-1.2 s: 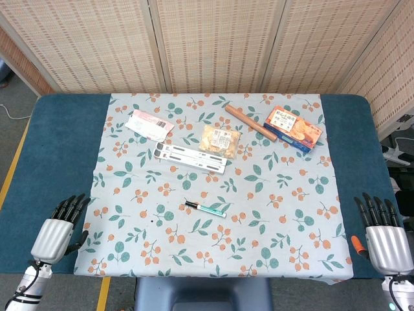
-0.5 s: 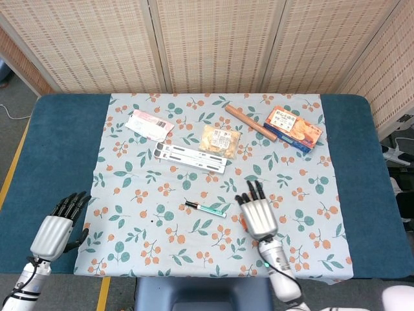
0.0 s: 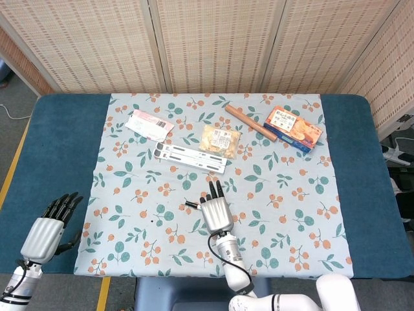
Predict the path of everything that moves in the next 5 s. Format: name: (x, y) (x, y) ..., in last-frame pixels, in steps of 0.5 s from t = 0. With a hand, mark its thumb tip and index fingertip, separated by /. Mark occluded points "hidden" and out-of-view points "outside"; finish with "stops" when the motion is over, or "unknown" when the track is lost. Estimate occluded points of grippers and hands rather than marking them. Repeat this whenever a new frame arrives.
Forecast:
green and white marker: (208, 210) (208, 210) (206, 211) (203, 209) (201, 206) (199, 206) (198, 206) (196, 207) stops
black marker cap: (191, 205) (191, 207) (188, 209) (186, 208) (183, 205) (182, 204) (180, 205) (178, 206) stops
left robot hand: (81, 233)/(83, 197) (81, 232)/(83, 196) (82, 231)/(86, 197) (109, 232)/(114, 205) (141, 232)/(149, 213) (160, 219)/(167, 197) (169, 213)/(172, 199) (173, 211)/(175, 202) (176, 211)/(177, 204) stops
right robot hand: (206, 213)/(202, 199) (206, 213)/(204, 201) (205, 213)/(202, 202) (203, 211)/(199, 200) (201, 209)/(197, 198) (200, 208)/(197, 197) (198, 209)/(196, 197) stops

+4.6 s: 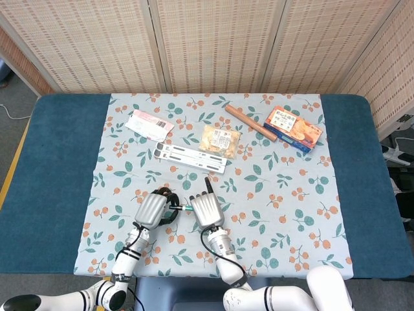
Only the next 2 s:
green and white marker: (194, 209) (195, 208) (195, 207) (193, 217) (186, 224)
black marker cap: (175, 207) (176, 206) (176, 204) (166, 200) hidden
left robot hand: (177, 210)/(177, 205) (178, 209)/(177, 203) (177, 208)/(177, 202) (172, 202)/(170, 196) (162, 200)/(160, 195)
right robot hand: (195, 211)/(192, 199) (196, 210)/(193, 198) (195, 209)/(192, 198) (196, 209)/(193, 197) (203, 207)/(200, 194)

